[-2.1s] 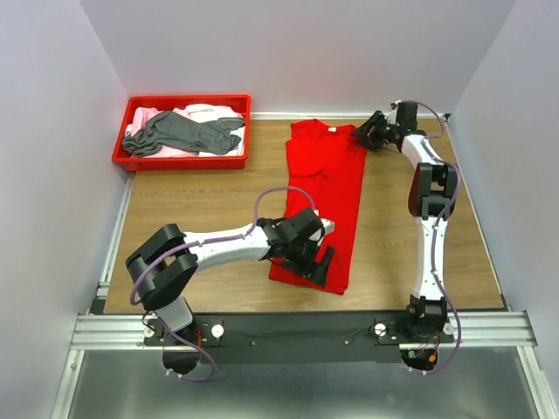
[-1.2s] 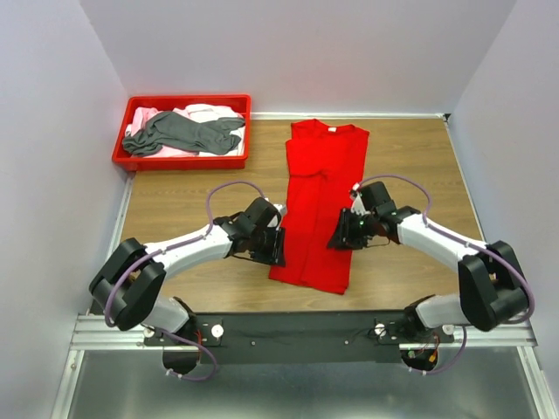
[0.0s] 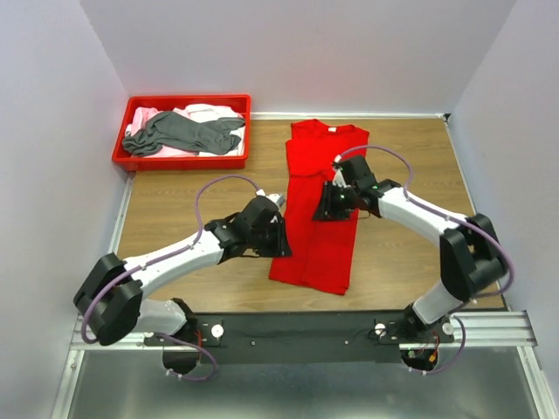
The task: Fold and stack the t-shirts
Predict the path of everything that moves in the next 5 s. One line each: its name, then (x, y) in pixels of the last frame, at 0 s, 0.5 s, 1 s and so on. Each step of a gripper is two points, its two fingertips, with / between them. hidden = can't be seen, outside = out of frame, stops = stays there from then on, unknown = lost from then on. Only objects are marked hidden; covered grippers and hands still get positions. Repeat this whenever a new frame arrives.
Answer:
red t-shirt: (321, 206) (321, 206) (322, 206) (321, 210) (321, 215) (321, 214) (317, 210) (314, 207) (314, 207) (314, 208) (314, 219)
robot's left gripper: (286, 254)/(291, 254) (278, 261)/(283, 261) (282, 271)/(286, 272) (281, 291)/(285, 292) (281, 273)/(294, 274) (291, 272)/(297, 272) (289, 265)/(296, 266) (269, 250)/(286, 250) (256, 250)/(271, 249) (276, 254)/(285, 254) (284, 295)/(292, 297)
robot's right gripper: (313, 219)/(319, 220) (288, 183)/(290, 183) (289, 188)/(289, 188) (288, 189)/(288, 189) (290, 194)/(299, 194) (290, 196)/(292, 196) (281, 182)/(282, 182) (288, 176)/(300, 176) (332, 235)/(345, 236) (330, 248)/(338, 249) (331, 284)/(339, 285)

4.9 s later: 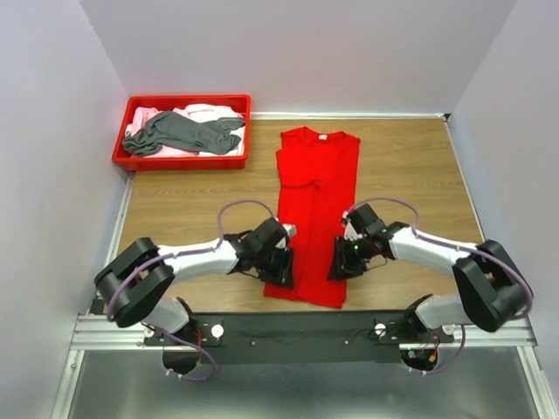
red t-shirt: (314, 217) (314, 231) stops
robot's left gripper: (285, 285)/(294, 286) (285, 262)/(295, 261) (236, 194)/(247, 190) (232, 194)/(244, 191) (232, 194)/(244, 191) (233, 194)/(244, 191) (234, 195)/(245, 192) (234, 194)/(246, 191) (236, 194)/(247, 191) (239, 196)/(251, 193) (242, 197)/(253, 194)
robot's right gripper: (329, 278)/(336, 279) (330, 261)/(339, 262) (293, 196)/(301, 194) (277, 196)/(284, 192) (277, 201)/(283, 196) (280, 202)/(281, 202) (280, 202)/(280, 202) (280, 199)/(280, 199) (287, 193)/(287, 193) (299, 187)/(299, 187) (309, 189)/(309, 189)

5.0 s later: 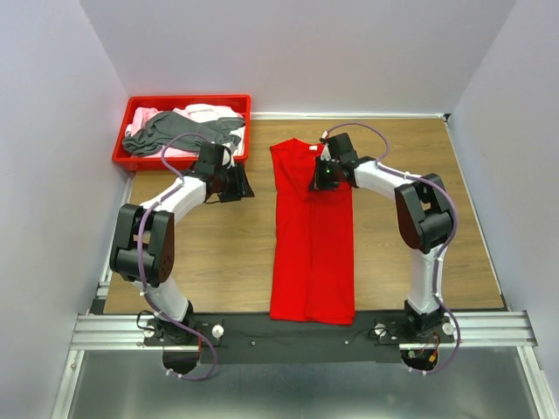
red t-shirt: (314, 231) (314, 231) (314, 231) (314, 231) (314, 205) (311, 201) stops
robot's left gripper: (242, 197)/(253, 194) (242, 197)/(254, 195) (265, 219)/(277, 218) (285, 210)/(295, 209) (292, 186)/(301, 184) (276, 179)/(288, 177) (250, 238)/(263, 238) (247, 248)/(260, 247) (247, 249)/(260, 249) (252, 254)/(262, 254) (254, 257)/(262, 257)
robot's right gripper: (309, 189)/(309, 189) (306, 189)/(312, 190) (328, 197)/(335, 198) (336, 211)/(341, 212) (331, 186)/(336, 187) (332, 180)/(345, 183) (330, 255)/(345, 260) (321, 266)/(331, 272) (322, 270)/(324, 271) (326, 273)/(326, 273) (328, 273)/(328, 273)

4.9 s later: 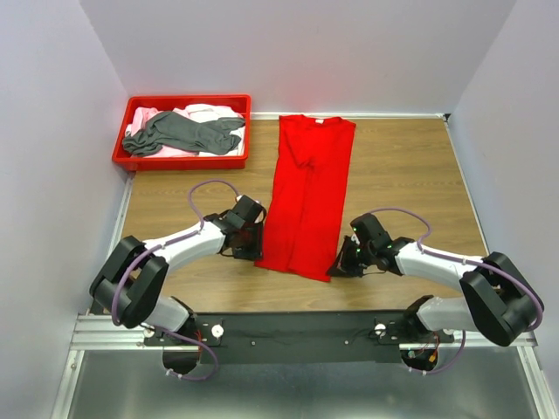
red t-shirt: (308, 198) (309, 198) (303, 216) (300, 212) (299, 199) (299, 197) (299, 196) (300, 196) (300, 196) (298, 201) (295, 205)
robot's left gripper: (253, 257)/(262, 257) (264, 260)/(266, 261) (272, 303)/(272, 303) (274, 239)/(274, 239) (269, 211)/(269, 211) (264, 206)/(264, 206) (252, 205)/(271, 203) (277, 207)/(280, 207) (283, 235)/(284, 235) (280, 238)/(282, 238) (273, 235)/(276, 235)
robot's right gripper: (328, 273)/(328, 273) (328, 272)/(328, 272) (341, 290)/(341, 290) (344, 231)/(344, 231) (340, 191)/(340, 191) (333, 192)/(333, 192) (332, 189)/(337, 189) (318, 195)/(318, 195) (308, 209)/(308, 209) (303, 169)/(303, 169) (320, 224)/(320, 224)

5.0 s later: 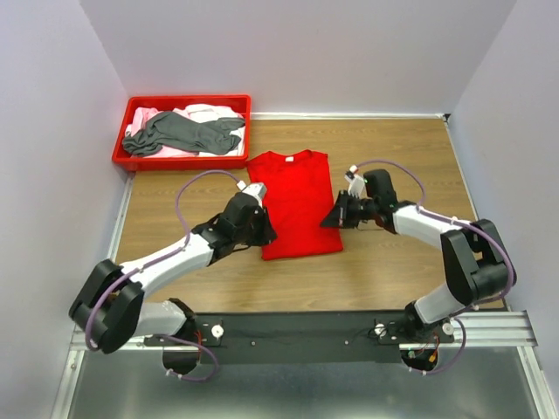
robot's left gripper: (273, 235)/(276, 235) (274, 255)/(274, 255) (267, 244)/(267, 244) (259, 241)/(259, 241) (265, 220)/(265, 220) (266, 207)/(266, 207) (254, 202)/(263, 199) (250, 237)/(271, 236) (250, 243)/(270, 242) (252, 246)/(271, 246) (260, 251)/(274, 251)
robot's right gripper: (320, 224)/(320, 224) (335, 247)/(335, 247) (315, 234)/(315, 234) (295, 255)/(295, 255) (313, 210)/(313, 210) (326, 204)/(326, 204) (336, 197)/(340, 200) (334, 246)/(348, 248) (340, 252)/(350, 254) (342, 252)/(343, 252) (341, 251)/(341, 251)

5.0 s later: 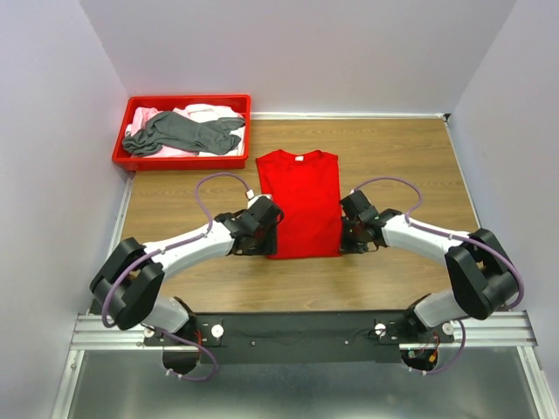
red t-shirt: (300, 205) (300, 205) (300, 207) (298, 238) (298, 242) (300, 237) (298, 229) (296, 222) (293, 215) (289, 214) (288, 220)
robot's left gripper: (260, 251)/(274, 251) (261, 254)/(270, 254) (270, 253)/(270, 253) (279, 309)/(279, 309) (267, 289)/(267, 289) (258, 234)/(258, 234) (254, 222)/(254, 222) (254, 216)/(254, 216) (251, 213)/(251, 213) (246, 215)/(246, 215) (248, 223)/(248, 223)
robot's right gripper: (341, 251)/(341, 251) (341, 251)/(341, 251) (341, 251)/(341, 251) (332, 303)/(332, 303) (337, 283)/(337, 283) (346, 220)/(346, 220) (336, 202)/(336, 202) (329, 192)/(329, 192) (321, 185)/(321, 185) (310, 181)/(310, 181) (310, 196)/(310, 196)

